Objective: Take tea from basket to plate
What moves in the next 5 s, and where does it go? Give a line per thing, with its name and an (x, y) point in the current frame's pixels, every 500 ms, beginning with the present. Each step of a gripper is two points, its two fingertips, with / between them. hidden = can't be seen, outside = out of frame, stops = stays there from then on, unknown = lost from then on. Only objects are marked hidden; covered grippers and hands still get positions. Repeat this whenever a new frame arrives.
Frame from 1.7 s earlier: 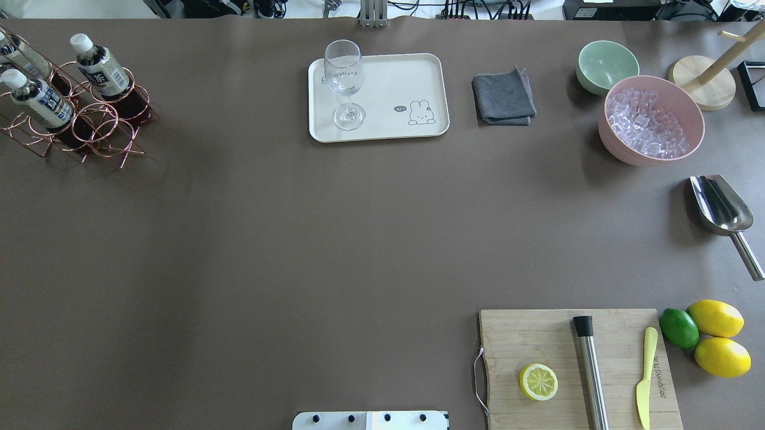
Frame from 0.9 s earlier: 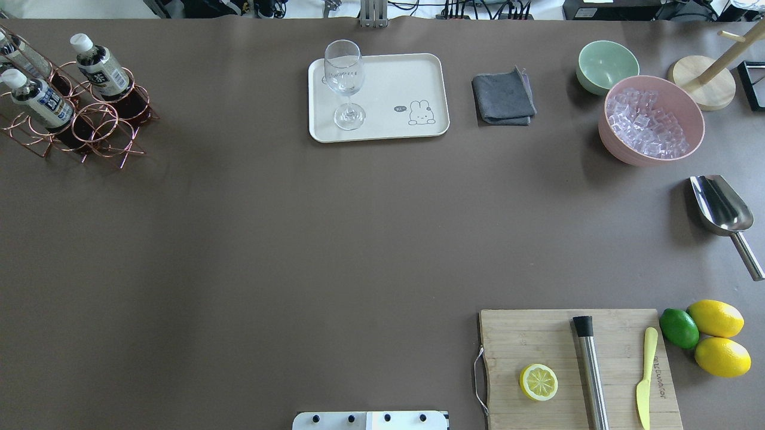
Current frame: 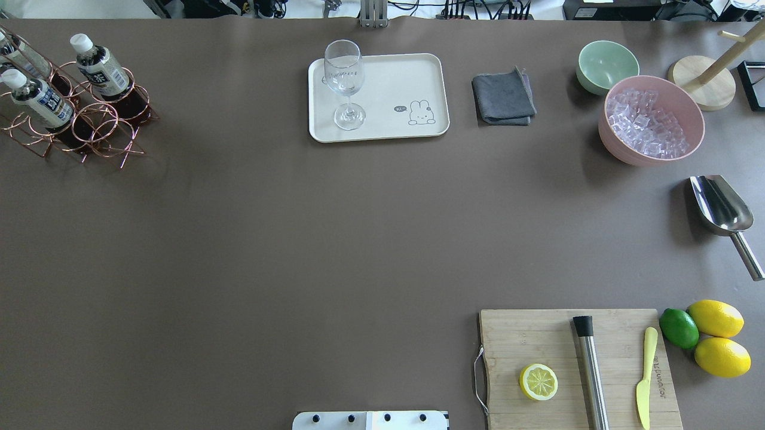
robot's left gripper: outside outside outside outside outside outside outside outside outside/(7, 3) outside outside
robot's right gripper: outside outside (743, 121)/outside (708, 127)/(727, 98) (646, 124)/(662, 93) (605, 134)/(622, 105) (576, 131)/(593, 95) (529, 124)/(550, 90) (499, 144)/(519, 109) (488, 183)/(500, 139) (489, 193)/(500, 148)

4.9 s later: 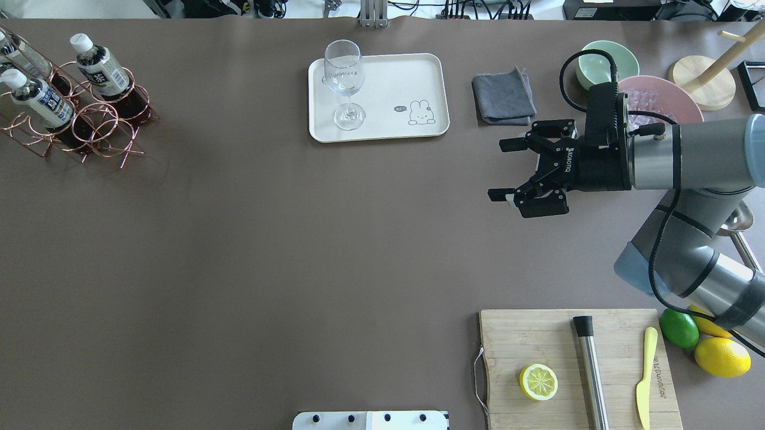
copper wire bottle basket: (72, 104) (72, 104) (72, 104) (72, 103) (75, 101) (87, 100) (112, 103) (156, 108) (227, 104) (268, 111) (293, 122)
tea bottle with white cap: (112, 81) (112, 81) (112, 81) (113, 81) (118, 79) (135, 76) (167, 79) (212, 84) (282, 75) (320, 80) (343, 93)
tea bottle with white cap: (51, 111) (51, 111) (51, 111) (52, 110) (56, 108) (67, 105) (97, 111) (148, 120) (223, 117) (264, 123) (289, 136)
tea bottle with white cap: (31, 66) (31, 66) (31, 66) (31, 65) (35, 62) (46, 58) (69, 62) (108, 71) (177, 68) (216, 76) (242, 90)
robot's left gripper: outside outside outside outside outside outside outside (74, 4)/outside (159, 7)/outside (210, 16)/(214, 3) (239, 31)/(243, 17)
robot's right gripper: (489, 193)/(500, 148) (486, 201)/(497, 156) (485, 209)/(495, 164) (485, 215)/(495, 170) (488, 220)/(497, 176) (493, 224)/(502, 179) (495, 227)/(504, 183) (499, 234)/(506, 190) (503, 242)/(509, 198) (508, 248)/(513, 204) (509, 250)/(514, 206)

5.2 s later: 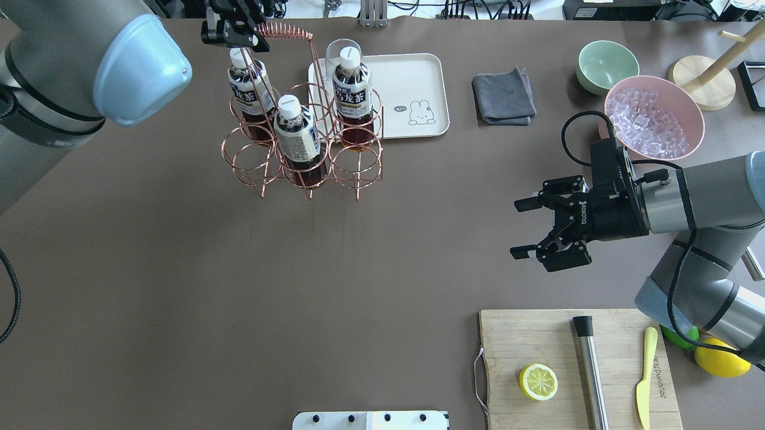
copper wire bottle basket: (304, 127) (329, 145) (357, 169) (370, 192) (387, 212) (376, 231) (374, 234) (374, 236) stops
tea bottle with white cap: (353, 98) (378, 115) (405, 138) (417, 159) (431, 178) (426, 206) stops
tea bottle with white cap: (300, 141) (327, 161) (356, 187) (371, 211) (387, 229) (374, 249) (370, 252) (372, 254) stops
tea bottle with white cap: (252, 96) (276, 114) (302, 141) (314, 165) (332, 188) (326, 200) (323, 202) (323, 206) stops
robot's left gripper: (262, 47)/(265, 33) (288, 62)/(290, 48) (329, 99)/(331, 84) (359, 128)/(359, 113) (373, 159)/(373, 144) (375, 173)/(375, 158) (374, 175)/(374, 160) (366, 181)/(367, 166) (366, 185)/(367, 170) stops
robot's right gripper: (511, 251)/(515, 208) (514, 255)/(518, 211) (515, 257)/(519, 214) (522, 257)/(524, 214) (528, 258)/(529, 214) (530, 257)/(530, 214) (528, 250)/(530, 206) (515, 227)/(519, 183) (501, 214)/(507, 170) (482, 208)/(492, 165) (461, 211)/(473, 169)

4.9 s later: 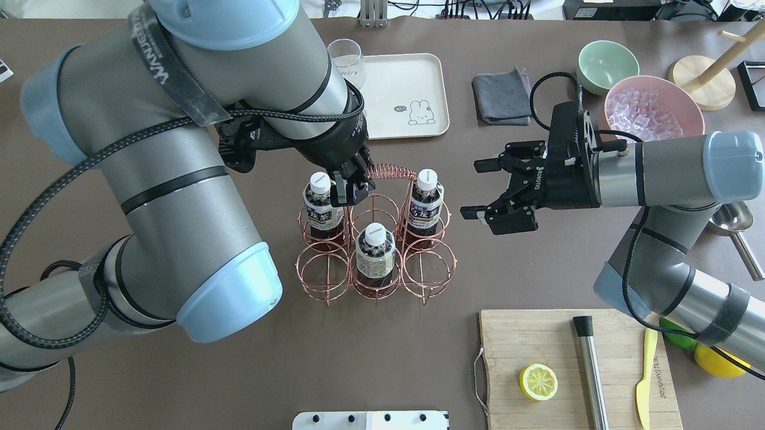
copper wire bottle basket: (377, 240) (377, 240) (376, 240) (375, 237) (377, 240) (376, 238) (378, 241) (379, 244) (385, 243) (385, 236) (341, 229)
tea bottle with white cap: (423, 209) (423, 209) (423, 207) (421, 203) (423, 205) (421, 206) (424, 210) (428, 210) (448, 181) (472, 144) (477, 106)
tea bottle with white cap: (375, 257) (376, 257) (376, 256) (375, 252) (376, 254) (375, 253) (377, 257) (378, 260) (384, 258) (384, 251) (338, 247)
tea bottle with white cap: (324, 211) (324, 211) (324, 211) (321, 207) (322, 211) (321, 209) (326, 213) (326, 215) (330, 215) (330, 208) (287, 202)
robot's left gripper: (368, 189)/(368, 174) (368, 189)/(368, 174) (367, 189)/(367, 175) (366, 190)/(367, 175) (366, 190)/(367, 175) (367, 193)/(368, 178) (368, 194)/(368, 180) (368, 195)/(368, 180) (368, 195)/(368, 180) (365, 194)/(365, 179) (327, 169)/(327, 153)
robot's right gripper: (463, 210)/(475, 167) (437, 212)/(453, 170) (430, 204)/(448, 162) (422, 202)/(441, 160) (415, 197)/(434, 158) (415, 192)/(429, 164) (416, 187)/(424, 173) (420, 186)/(428, 171) (448, 150)/(457, 135) (478, 103)/(487, 87) (489, 72)/(499, 56)

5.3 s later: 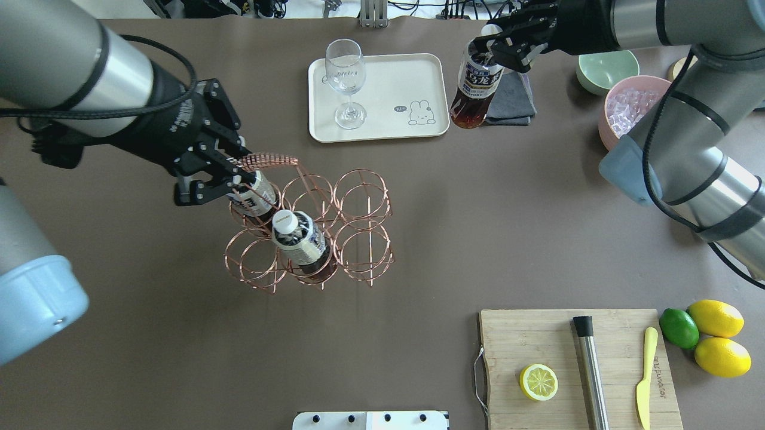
copper wire bottle basket: (307, 225) (165, 216) (117, 180) (76, 143) (39, 118) (34, 108) (43, 87) (39, 86) (44, 91) stops
tea bottle with white cap: (478, 79) (449, 45) (435, 54) (421, 65) (411, 74) stops
tea bottle with white cap: (304, 245) (153, 230) (99, 194) (52, 156) (12, 130) (9, 117) (18, 93) (13, 91) (19, 95) stops
tea bottle with white cap: (255, 197) (117, 174) (70, 140) (30, 105) (0, 82) (2, 73) (3, 52) (0, 49) (5, 56) stops
robot's left gripper: (262, 175)/(263, 159) (91, 151)/(97, 134) outside outside outside outside outside outside outside outside outside
robot's right gripper: (476, 43)/(487, 28) (445, 11)/outside (414, 18)/(426, 6) (406, 40)/(418, 28) (404, 46)/(415, 35) (399, 46)/(422, 28) (397, 52)/(431, 27) (423, 79)/(454, 52) (505, 145)/(524, 114) (604, 183)/(614, 153) (697, 174)/(714, 161)

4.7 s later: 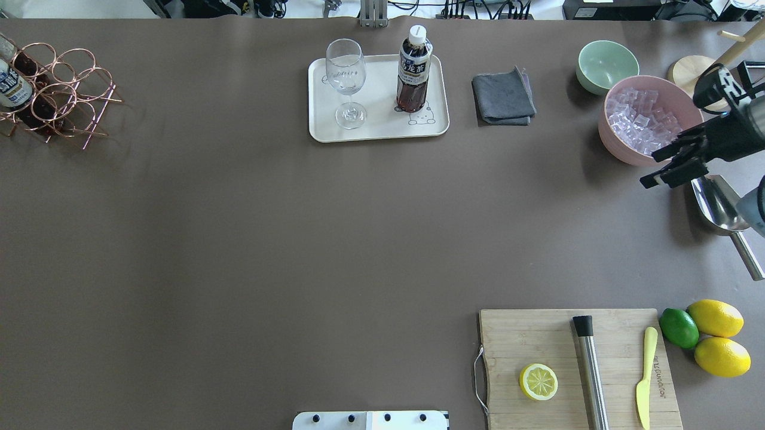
robot's right gripper: (640, 184)/(652, 159) (725, 174)/(747, 167) outside outside outside outside outside outside outside outside outside

